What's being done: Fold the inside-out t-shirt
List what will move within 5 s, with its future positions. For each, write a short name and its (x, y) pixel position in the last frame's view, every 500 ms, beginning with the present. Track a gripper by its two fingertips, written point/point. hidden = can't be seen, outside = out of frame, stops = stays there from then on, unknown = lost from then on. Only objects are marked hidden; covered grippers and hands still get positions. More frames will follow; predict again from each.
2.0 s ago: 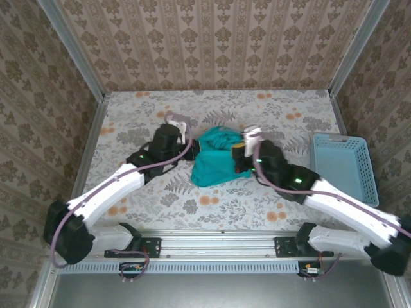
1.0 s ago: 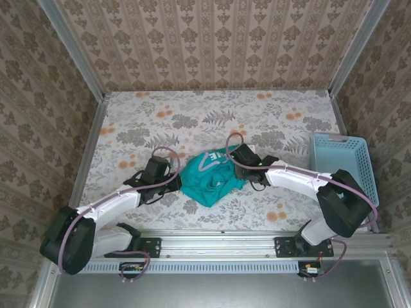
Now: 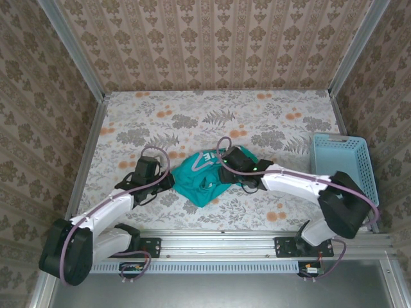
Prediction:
teal t-shirt: (214, 173) (215, 173) (217, 177) (218, 180) (219, 181) (219, 180) (220, 181) stops
robot's left gripper: (172, 179)/(172, 179) (174, 180)/(175, 180) (164, 175)/(164, 174) (177, 171)/(177, 171) (183, 172)/(183, 172) (181, 172)/(181, 172) (185, 182)/(185, 182) (196, 187)/(196, 187) (193, 183)/(194, 183) (186, 178)/(186, 178) (194, 180)/(194, 180)
robot's right gripper: (223, 173)/(235, 171) (220, 163)/(222, 163) (238, 148)/(238, 148) (247, 171)/(257, 169) (221, 188)/(236, 183) (233, 183)/(234, 182) (248, 188)/(249, 188) (236, 186)/(247, 183) (236, 189)/(237, 189) (243, 174)/(244, 174) (249, 201)/(257, 199)

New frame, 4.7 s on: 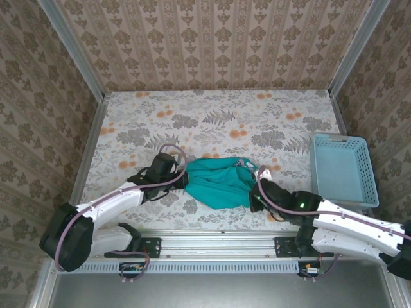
teal t-shirt: (222, 182) (224, 183) (218, 176) (205, 174) (198, 179) (196, 180) stops
robot's left gripper: (186, 178)/(186, 178) (195, 180)/(195, 180) (189, 176)/(189, 176) (168, 133)/(168, 133) (193, 187)/(193, 187) (197, 191)/(197, 191) (197, 189)/(197, 189) (196, 191)/(196, 191) (181, 183)/(185, 184) (191, 188)/(200, 192) (188, 181)/(201, 183)
robot's right gripper: (251, 192)/(252, 192) (241, 190)/(254, 188) (234, 181)/(234, 181) (253, 139)/(253, 139) (256, 185)/(257, 185) (236, 183)/(252, 179) (212, 190)/(224, 183) (219, 180)/(219, 180) (218, 175)/(218, 174) (209, 171)/(210, 171) (208, 176)/(208, 176)

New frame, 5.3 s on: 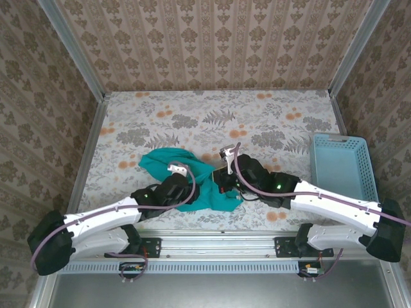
robot's left gripper: (186, 185)/(196, 187) (187, 186)/(189, 186) (194, 191)/(195, 191) (194, 190)/(196, 191) (194, 190)/(195, 191) (189, 189)/(197, 193) (193, 182)/(201, 185) (204, 183)/(204, 183) (201, 183)/(202, 183) (199, 180)/(199, 180) (202, 184)/(202, 184)
robot's right gripper: (214, 172)/(214, 172) (225, 167)/(226, 166) (220, 176)/(230, 172) (204, 183)/(214, 182) (201, 181)/(209, 181) (207, 182)/(207, 182) (208, 189)/(208, 189) (217, 195)/(218, 194) (212, 197)/(219, 195) (220, 200)/(220, 200) (227, 204)/(234, 202)

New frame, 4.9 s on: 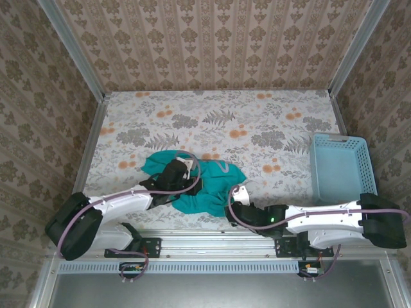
robot's left gripper: (201, 183)/(201, 183) (205, 185)/(205, 185) (204, 185)/(205, 185) (202, 183)/(202, 183) (207, 188)/(208, 188) (208, 188)/(208, 188) (201, 183)/(202, 183) (204, 185)/(209, 186) (215, 193)/(224, 199) (217, 196)/(224, 200) (221, 191)/(221, 191)
robot's right gripper: (227, 207)/(232, 205) (220, 192)/(230, 189) (223, 196)/(224, 195) (235, 210)/(235, 210) (235, 198)/(241, 197) (231, 202)/(237, 200) (229, 201)/(229, 201) (237, 199)/(237, 199) (234, 202)/(235, 202) (236, 204)/(236, 204) (238, 205)/(241, 205)

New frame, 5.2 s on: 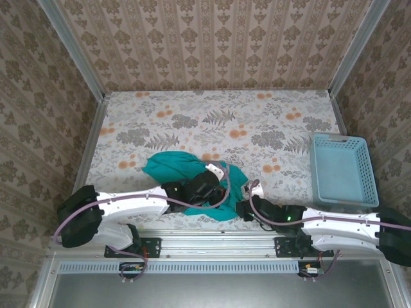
robot's left gripper: (223, 190)/(224, 190) (226, 187)/(226, 187) (210, 182)/(217, 185) (223, 192)/(229, 196) (218, 189)/(224, 192) (219, 185)/(229, 188) (226, 189)/(227, 189) (221, 194)/(221, 194) stops
robot's right gripper: (237, 203)/(243, 202) (236, 197)/(238, 196) (236, 191)/(236, 191) (236, 188)/(236, 188) (240, 193)/(240, 193) (242, 197)/(243, 197) (249, 196)/(250, 196) (245, 190)/(250, 190) (232, 195)/(245, 188) (229, 188)/(230, 188) (237, 179)/(238, 179)

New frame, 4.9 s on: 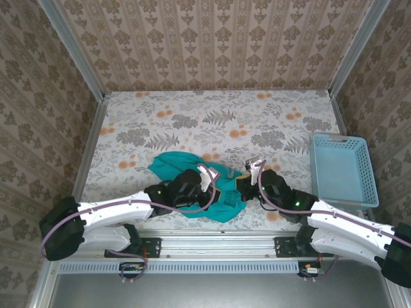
robot's left gripper: (220, 192)/(220, 193) (218, 194)/(219, 195) (215, 186)/(216, 186) (218, 186)/(218, 186) (217, 186)/(219, 187) (207, 183)/(218, 191) (222, 189)/(226, 193) (222, 194)/(225, 197) (223, 199)/(227, 204) (222, 206)/(227, 211) (222, 205)/(227, 211)
robot's right gripper: (237, 179)/(237, 178) (237, 171)/(237, 171) (231, 174)/(240, 172) (219, 191)/(227, 187) (225, 187)/(226, 187) (239, 182)/(239, 182) (225, 188)/(229, 185) (240, 199)/(243, 197) (240, 197)/(246, 196) (241, 204)/(249, 203) (248, 206)/(253, 206)

